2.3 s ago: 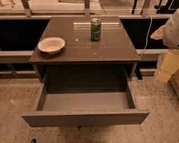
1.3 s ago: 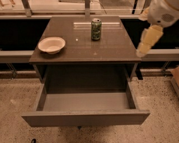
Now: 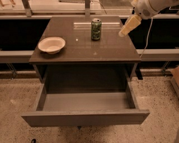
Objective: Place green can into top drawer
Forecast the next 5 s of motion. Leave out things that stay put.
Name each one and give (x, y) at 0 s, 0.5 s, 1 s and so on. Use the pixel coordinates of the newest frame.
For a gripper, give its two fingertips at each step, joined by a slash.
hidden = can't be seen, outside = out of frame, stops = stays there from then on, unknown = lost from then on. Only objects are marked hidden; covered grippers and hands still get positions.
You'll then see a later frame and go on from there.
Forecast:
green can: (96, 29) (96, 29) (96, 29) (96, 29) (96, 29) (96, 29) (96, 29) (96, 29) (95, 29) (93, 26) (94, 23)
robot gripper with yellow fingers: (121, 35)/(132, 4) (110, 37)/(124, 11) (99, 40)/(116, 18) (92, 34)/(113, 16) (90, 29)/(113, 15) (85, 28)/(107, 15) (83, 28)/(104, 16) (86, 29)/(105, 19) (90, 27)/(98, 21) (88, 23)/(95, 18) (89, 20)/(96, 14)

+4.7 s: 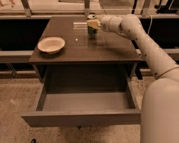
green can: (92, 25) (93, 27) (91, 37) (89, 39) (86, 46) (89, 57) (98, 70) (103, 73) (105, 76) (106, 78) (108, 79)
robot gripper with yellow fingers: (87, 22)/(95, 17) (88, 24)/(96, 17) (87, 35)/(94, 27) (85, 37)/(92, 29) (82, 45)/(89, 34) (85, 57)/(92, 45) (94, 70)/(101, 58) (99, 73)/(106, 62) (101, 77)/(107, 66) (103, 78)/(109, 68) (105, 80)/(111, 70)

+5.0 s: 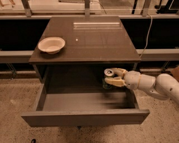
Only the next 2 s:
green can: (108, 79) (111, 83) (112, 86) (111, 86) (111, 85)
robot gripper with yellow fingers: (105, 80)/(111, 70) (109, 84)/(114, 74) (109, 87)/(115, 77) (108, 87)/(114, 77) (108, 85)/(114, 76)

